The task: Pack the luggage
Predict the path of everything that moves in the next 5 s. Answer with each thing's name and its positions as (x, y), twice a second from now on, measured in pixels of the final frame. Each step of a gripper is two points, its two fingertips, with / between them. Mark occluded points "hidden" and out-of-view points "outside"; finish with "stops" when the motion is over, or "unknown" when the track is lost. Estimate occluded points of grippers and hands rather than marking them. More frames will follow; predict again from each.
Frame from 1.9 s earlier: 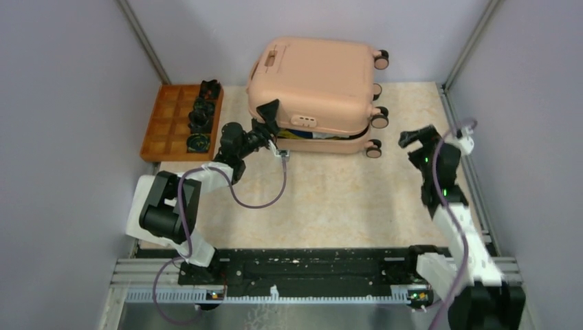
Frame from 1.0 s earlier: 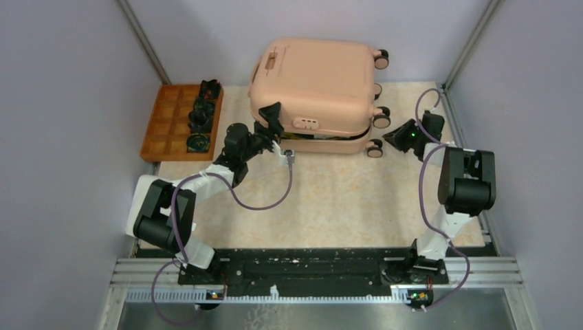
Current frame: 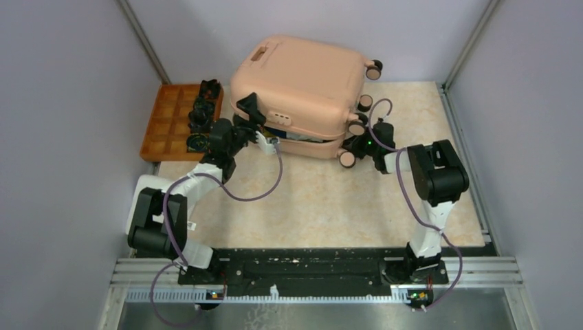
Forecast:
pink hard-shell suitcase: (300, 97) (300, 100) (300, 100) (299, 100) (298, 100) (297, 99) (300, 98) (301, 98) (306, 103) (306, 110) (309, 111)
robot's left gripper: (257, 96)/(257, 114) (254, 105)/(255, 124) (254, 105)/(255, 123) (254, 104)/(255, 122) (253, 103)/(253, 122) (252, 102)/(252, 121) (255, 98)/(256, 118) (258, 100)/(258, 119) (256, 103)/(256, 123) (258, 115)/(258, 135) (267, 136)/(267, 146)
robot's right gripper: (339, 142)/(340, 144) (357, 128)/(372, 126) (354, 152)/(364, 143) (350, 137)/(359, 126) (348, 136)/(354, 126) (348, 133)/(349, 132) (354, 132)/(354, 132) (355, 133)/(355, 133) (351, 144)/(352, 144) (340, 160)/(340, 160) (329, 186)/(332, 183)

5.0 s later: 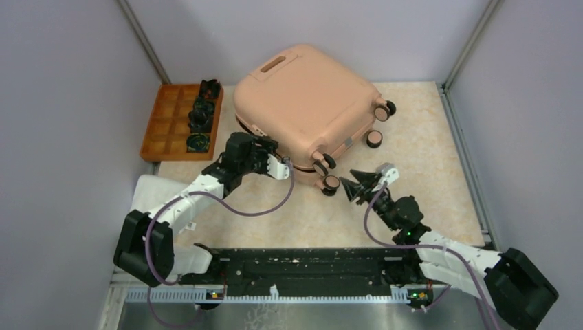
robot's left gripper: (270, 138)/(269, 157) (289, 153)/(285, 180) (330, 162)/(318, 182) (340, 153)/(328, 167) (339, 153)/(327, 166) (339, 152)/(326, 166) (336, 151)/(324, 164) stops
robot's right gripper: (340, 176)/(350, 170) (340, 164)/(350, 162) (339, 163)/(342, 166) (341, 153)/(344, 158) (341, 159)/(347, 162) (335, 160)/(342, 164) (342, 151)/(342, 166) (348, 160)/(355, 174) (331, 157)/(335, 165) (330, 157)/(330, 165) (330, 159)/(330, 163)

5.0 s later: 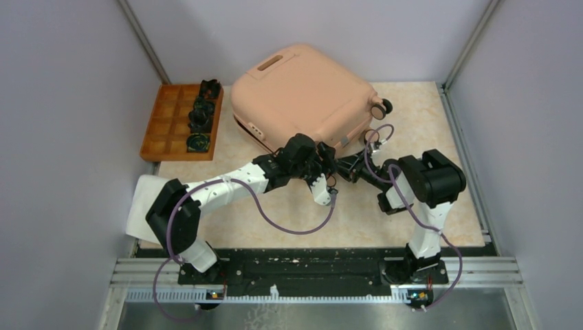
pink hard-shell suitcase: (305, 109) (305, 109) (305, 109) (305, 109) (305, 109) (305, 109) (305, 110) (305, 110) (306, 111) (309, 109) (320, 106)
robot's left gripper: (334, 150)/(321, 164) (334, 150)/(321, 164) (334, 150)/(321, 164) (334, 150)/(321, 164) (334, 150)/(321, 164) (334, 151)/(321, 164) (335, 151)/(322, 164) (334, 153)/(320, 166) (334, 154)/(320, 167) (338, 151)/(324, 164) (382, 135)/(368, 150)
robot's right gripper: (330, 160)/(330, 163) (330, 162)/(330, 164) (326, 161)/(325, 166) (328, 165)/(328, 167) (327, 163)/(327, 163) (326, 165)/(326, 165) (327, 166)/(327, 166) (317, 169)/(317, 169) (312, 172)/(312, 172) (305, 173)/(305, 173) (351, 160)/(351, 160)

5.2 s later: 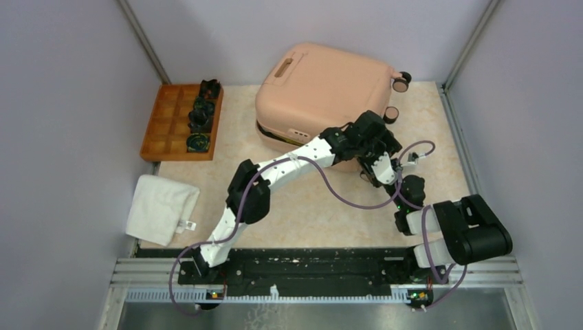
pink hard-shell suitcase: (326, 104) (325, 101) (324, 102) (324, 104) (324, 105) (328, 104) (332, 103) (331, 104) (318, 105) (304, 106) (300, 107)
robot's left gripper: (391, 134)/(376, 149) (386, 131)/(372, 146) (386, 127)/(370, 147) (352, 101)/(343, 132) (234, 77)/(247, 95) (237, 87)/(251, 101) (251, 108)/(261, 121) (255, 106)/(264, 120) (246, 136)/(253, 150) (235, 122)/(247, 142) (222, 117)/(235, 136)
robot's right gripper: (359, 158)/(359, 158) (348, 153)/(348, 154) (332, 165)/(332, 165) (341, 158)/(341, 158) (344, 155)/(350, 165) (359, 129)/(367, 142) (409, 85)/(422, 103) (387, 94)/(398, 110) (352, 78)/(362, 92) (377, 117)/(383, 132) (374, 134)/(375, 145)

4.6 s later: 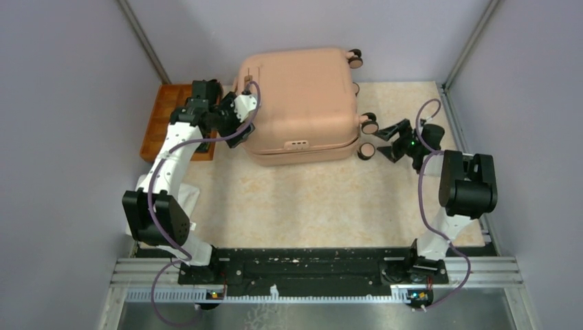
pink hard-shell suitcase: (300, 107) (300, 107) (300, 107) (300, 107) (300, 107) (300, 107) (301, 107) (306, 107) (309, 107) (313, 107) (316, 107)
robot's left gripper: (235, 120)/(246, 140) (217, 119)/(231, 136) (223, 127)/(234, 144) (229, 127)/(239, 144) (231, 129)/(240, 146) (232, 131)/(241, 147) (236, 132)/(244, 148) (244, 136)/(253, 151) (247, 139)/(255, 152) (261, 143)/(268, 155) (247, 127)/(261, 141)
robot's right gripper: (373, 132)/(377, 147) (373, 131)/(374, 143) (363, 134)/(361, 148) (363, 132)/(362, 140) (364, 133)/(363, 135) (363, 129)/(363, 130) (368, 135)/(368, 135) (372, 139)/(372, 139) (362, 146)/(362, 146) (342, 161)/(353, 166) (370, 132)/(397, 137)

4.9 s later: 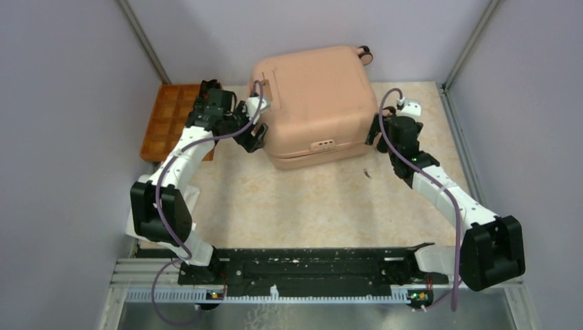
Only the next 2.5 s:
robot's left gripper: (251, 131)/(264, 145) (246, 122)/(260, 136) (236, 122)/(255, 135) (229, 155)/(249, 162) (227, 169)/(248, 176) (222, 157)/(244, 163)
robot's right gripper: (371, 132)/(398, 137) (375, 124)/(401, 129) (384, 129)/(410, 138) (412, 154)/(437, 167) (405, 149)/(432, 159) (401, 157)/(427, 164)

